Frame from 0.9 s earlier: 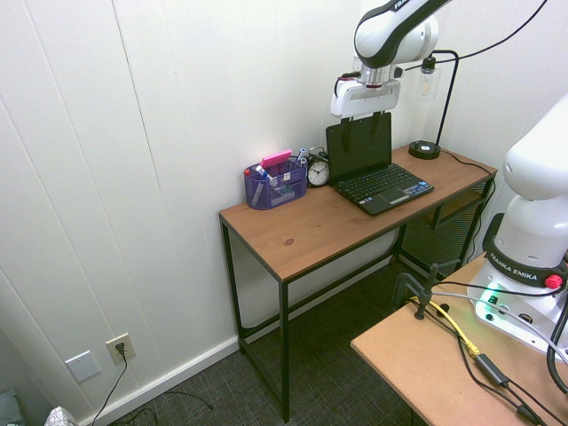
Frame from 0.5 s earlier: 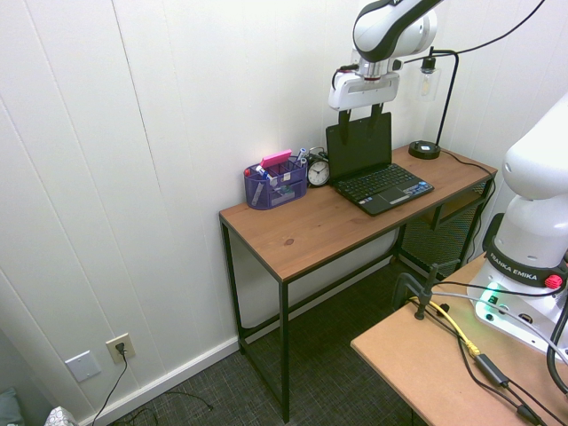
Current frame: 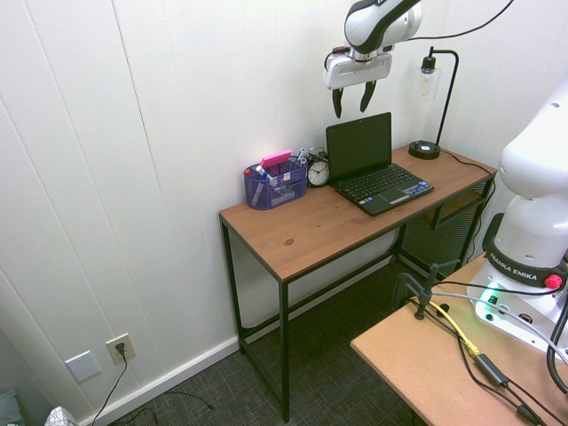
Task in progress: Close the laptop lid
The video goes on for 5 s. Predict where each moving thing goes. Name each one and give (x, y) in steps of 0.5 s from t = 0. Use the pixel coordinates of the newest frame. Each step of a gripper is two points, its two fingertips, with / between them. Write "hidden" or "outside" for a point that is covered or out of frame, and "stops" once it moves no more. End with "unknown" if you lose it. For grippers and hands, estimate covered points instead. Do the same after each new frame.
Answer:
black laptop: (372, 166) (372, 166) (372, 166) (372, 166) (372, 166) (372, 166) (374, 167) (377, 169) (381, 177) (382, 181) (383, 185)
white robot gripper with black fingers: (339, 118)/(362, 112) (341, 106)/(364, 103) (341, 110)/(363, 108) (342, 121)/(362, 119) (348, 127)/(359, 125) (354, 129)/(359, 128) (362, 134)/(365, 134) (373, 142)/(376, 142) (381, 151)/(383, 151) (390, 162)/(392, 162) (400, 172)/(402, 172)

